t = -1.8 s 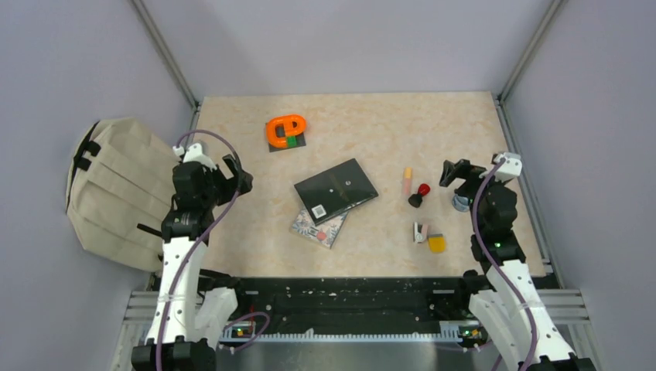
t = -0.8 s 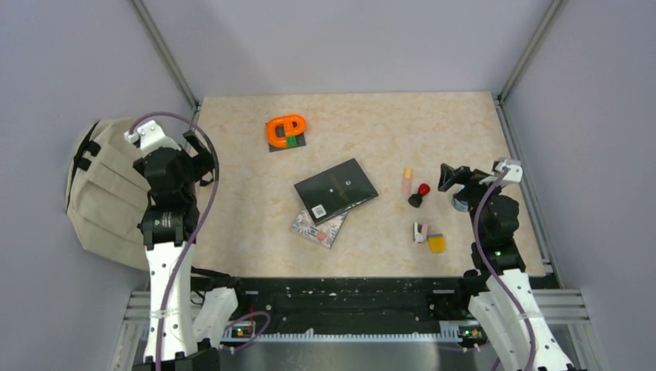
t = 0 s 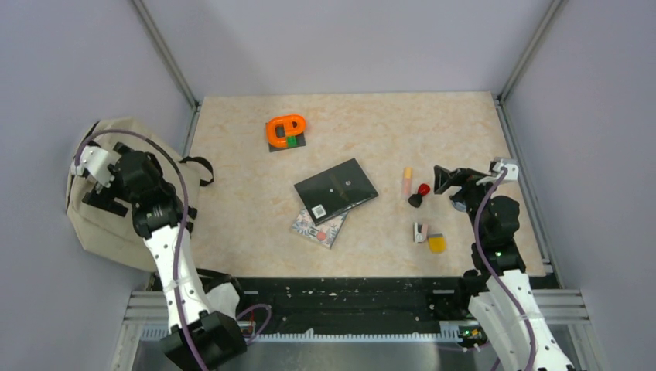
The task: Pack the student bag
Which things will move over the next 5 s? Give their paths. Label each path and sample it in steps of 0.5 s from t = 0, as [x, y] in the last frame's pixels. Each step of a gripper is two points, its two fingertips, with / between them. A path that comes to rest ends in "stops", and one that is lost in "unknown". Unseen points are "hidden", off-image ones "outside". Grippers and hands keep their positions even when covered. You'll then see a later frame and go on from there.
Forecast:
beige backpack: [130, 195] [129, 195] [131, 193] [145, 182] [196, 168] [237, 166] [251, 170] [253, 165] [254, 163] [256, 160] [260, 159]
robot's left gripper: [106, 197]/[124, 165] [94, 184]/[113, 154] [99, 174]/[104, 166] [122, 154]/[122, 154] [197, 126]/[197, 126] [231, 133]/[231, 133] [235, 132]/[235, 132] [235, 130]/[235, 130] [238, 129]/[238, 129] [229, 135]/[250, 139] [191, 135]/[227, 141]
robot's right gripper: [437, 165]/[466, 168] [433, 167]/[462, 168] [432, 167]/[460, 169] [431, 167]/[460, 169] [421, 171]/[447, 171] [373, 177]/[392, 165] [326, 165]/[345, 149] [269, 177]/[288, 155] [248, 175]/[263, 150] [269, 159]/[269, 158] [291, 149]/[292, 148]

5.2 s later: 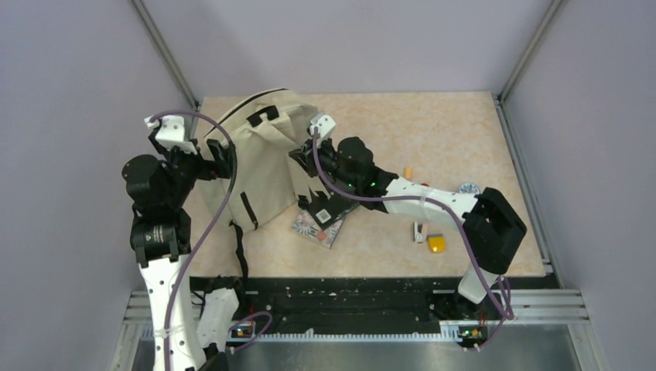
beige backpack: [261, 159] [264, 159] [264, 164] [267, 175] [288, 170] [301, 168] [300, 166] [297, 164] [294, 161] [296, 162] [308, 170]
robot's left gripper: [197, 140]/[232, 144] [226, 147]/[228, 147] [239, 154]/[239, 154] [260, 125]/[260, 125] [303, 111]/[303, 111] [322, 113]/[322, 113] [322, 111]/[322, 111] [316, 111]/[316, 111] [315, 114]/[315, 114] [309, 122]/[326, 128] [287, 166]/[311, 185]
robot's right gripper: [291, 151]/[292, 151] [291, 160]/[294, 157] [274, 152]/[295, 135] [275, 130]/[299, 107] [339, 151]/[368, 133] [355, 173]/[383, 160] [311, 205]/[335, 184] [303, 201]/[329, 181] [299, 194]/[326, 178] [326, 182]/[327, 182] [333, 199]/[333, 198]

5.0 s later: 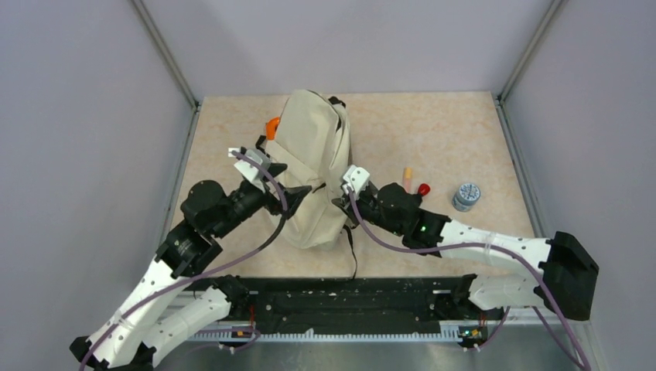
beige backpack: [309, 170] [324, 187] [329, 202] [329, 204] [329, 204] [328, 204] [326, 204] [322, 205] [320, 204] [317, 204] [314, 206]
robot's left gripper: [288, 165]/[311, 185] [303, 190]/[323, 203] [311, 201]/[328, 211] [293, 211]/[315, 213] [297, 222]/[322, 227] [294, 221]/[315, 225] [297, 220]/[310, 221] [299, 217]/[299, 217] [294, 216]/[294, 216] [280, 214]/[280, 214] [270, 210]/[291, 213]
robot's right gripper: [333, 199]/[333, 198] [341, 213]/[342, 212] [347, 230]/[358, 223] [351, 222]/[369, 201] [342, 234]/[354, 212] [344, 223]/[353, 208] [347, 212]/[348, 211] [362, 200]/[362, 199] [373, 188]/[374, 187] [383, 175]/[384, 175] [374, 173]/[374, 173]

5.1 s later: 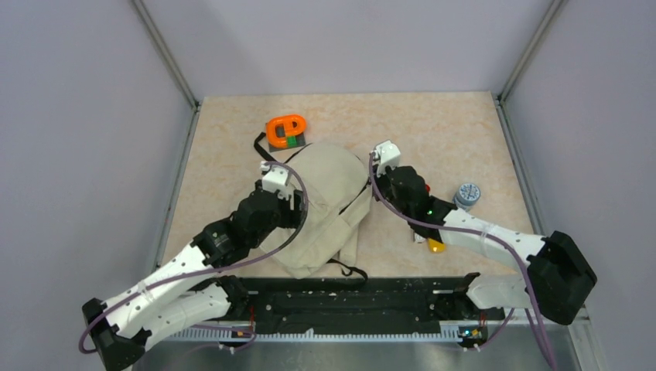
beige backpack: [313, 207] [308, 209] [304, 210] [304, 210] [304, 211] [302, 214] [297, 219] [291, 223] stops
robot's left gripper: [284, 199]/[307, 206] [339, 194]/[359, 208] [351, 193]/[365, 203] [358, 195]/[364, 200] [365, 202]/[365, 202] [359, 216]/[359, 216] [350, 232]/[350, 232] [330, 251]/[330, 251] [326, 230]/[345, 240] [332, 203]/[357, 209] [343, 210]/[345, 211]
robot's right gripper: [371, 175]/[371, 174] [368, 181]/[368, 181] [367, 183]/[368, 183] [368, 183]/[368, 183] [376, 179]/[377, 179] [377, 181]/[378, 181] [372, 182]/[373, 182] [360, 175]/[361, 174] stops

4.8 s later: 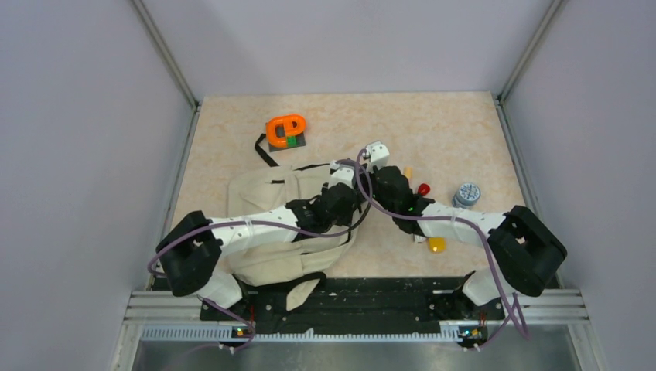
beige backpack: [291, 223] [292, 225] [295, 231] [295, 237] stops
robot's left gripper: [338, 208]/[350, 211] [346, 218]/[346, 218] [347, 236]/[347, 236] [346, 251]/[346, 251] [347, 256]/[347, 256] [345, 232]/[362, 240] [352, 216]/[362, 218] [358, 222]/[358, 222] [360, 228]/[360, 228] [361, 229]/[361, 229] [365, 225]/[365, 225]
robot's right gripper: [357, 175]/[357, 175] [358, 178]/[358, 177] [357, 178]/[358, 178] [353, 181]/[353, 181] [342, 181]/[342, 181] [342, 182]/[342, 181] [342, 180]/[343, 180] [337, 187]/[338, 186] [328, 193]/[328, 192] [322, 192]/[322, 192] [314, 173]/[314, 173]

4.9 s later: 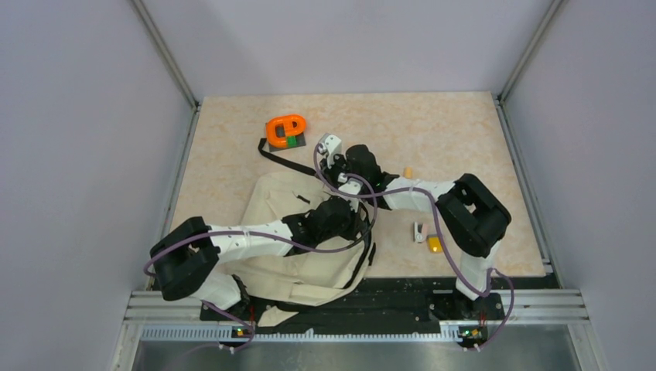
robot's left gripper: [365, 226]/[365, 226] [355, 224]/[372, 235] [320, 203]/[346, 210] [332, 201]/[349, 211] [346, 198]/[357, 206] [348, 203]/[352, 206] [349, 205]/[349, 205] [340, 200]/[340, 200] [337, 201]/[337, 201] [340, 205]/[340, 205] [340, 205]/[340, 205]
robot's right gripper: [314, 176]/[314, 175] [320, 162]/[328, 155] [356, 174]/[379, 165] [361, 212]/[381, 204] [363, 222]/[381, 215] [362, 224]/[378, 217] [369, 225]/[370, 224] [372, 218]/[372, 218] [369, 218]/[374, 215] [353, 199]/[367, 190] [351, 195]/[359, 190]

